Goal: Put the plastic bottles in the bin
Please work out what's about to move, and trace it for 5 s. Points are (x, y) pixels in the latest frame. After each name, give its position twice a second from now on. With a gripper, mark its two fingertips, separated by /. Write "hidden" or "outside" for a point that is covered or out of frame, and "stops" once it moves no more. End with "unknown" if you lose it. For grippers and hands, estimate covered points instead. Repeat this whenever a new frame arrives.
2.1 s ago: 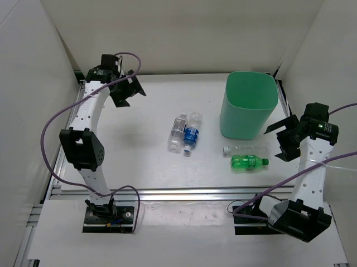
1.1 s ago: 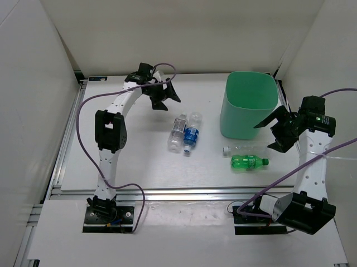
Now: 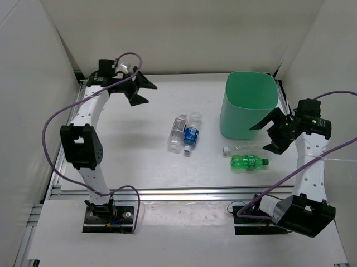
clear bottle with white printed label: (177, 132) (177, 132) (177, 132) (181, 135) (182, 135) (184, 136) (181, 122) (167, 76) (193, 59) (217, 61) (239, 68)
clear bottle with blue label: (192, 132) (192, 132) (192, 132) (198, 134) (203, 135) (200, 135) (206, 135) (202, 135) (195, 133) (190, 133) (188, 133)
robot's left gripper: (149, 100)/(157, 87) (158, 123)/(171, 117) (157, 113)/(173, 109) (164, 131)/(180, 131) (169, 129)/(184, 128) (178, 133)/(191, 132) (180, 132)/(188, 131) (163, 72)/(170, 66) (190, 65)/(194, 58) (218, 66)/(222, 61) (235, 71)/(241, 66)
robot's right gripper: (251, 129)/(263, 146) (248, 130)/(261, 146) (247, 123)/(260, 139) (247, 121)/(260, 136) (249, 123)/(263, 137) (250, 124)/(265, 139) (250, 125)/(265, 139) (251, 123)/(265, 138) (256, 107)/(270, 121) (250, 126)/(266, 135) (246, 139)/(262, 142)

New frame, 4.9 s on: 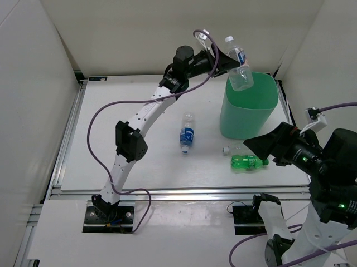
clear bottle with white printed label: (238, 65) (243, 79) (247, 100) (250, 103) stops
clear bottle with blue label: (187, 132) (190, 133) (191, 133) (194, 132) (204, 134) (213, 135) (213, 135) (210, 136) (206, 138) (186, 88) (214, 73)
robot's left gripper: (234, 67)/(239, 63) (232, 76)/(242, 69) (199, 79)/(212, 76) (186, 127)/(203, 128) (182, 127)/(199, 129) (191, 129)/(207, 129) (197, 126)/(213, 124) (202, 131)/(217, 127) (202, 138)/(213, 135) (180, 94)/(190, 88) (218, 52)/(229, 50)

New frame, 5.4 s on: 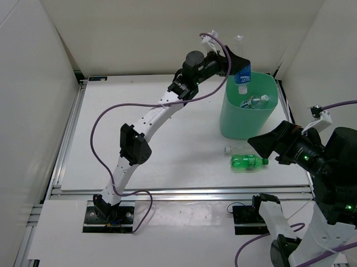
green plastic bottle: (249, 162) (249, 162) (249, 162) (249, 162) (249, 163) (251, 165) (261, 121) (260, 85) hidden hidden hidden
robot's left gripper: (237, 61)/(250, 61) (217, 85)/(233, 86) (142, 90)/(165, 87) (120, 114)/(142, 110) (110, 124)/(131, 119) (112, 126)/(133, 122) (117, 128)/(137, 124) (120, 129)/(140, 125) (119, 131)/(139, 127) (119, 132)/(139, 128) (118, 135)/(138, 131)
robot's right gripper: (249, 138)/(268, 142) (252, 136)/(270, 143) (251, 152)/(258, 174) (247, 157)/(248, 178) (247, 154)/(248, 173) (250, 161)/(252, 173) (258, 120)/(260, 134) (258, 57)/(264, 69) (280, 75)/(288, 96) (261, 138)/(261, 159) (252, 144)/(253, 164)

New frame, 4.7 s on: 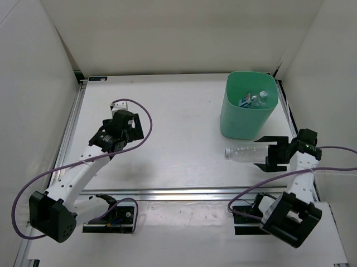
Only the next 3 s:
clear unlabelled bottle: (249, 153) (249, 153) (249, 153) (251, 146) (272, 91) (259, 83) (240, 107)
robot's right gripper: (255, 142)/(255, 163) (255, 140)/(256, 159) (254, 146)/(258, 160) (256, 141)/(259, 153) (292, 74)/(297, 87) (266, 60)/(278, 77) (281, 69)/(295, 87)

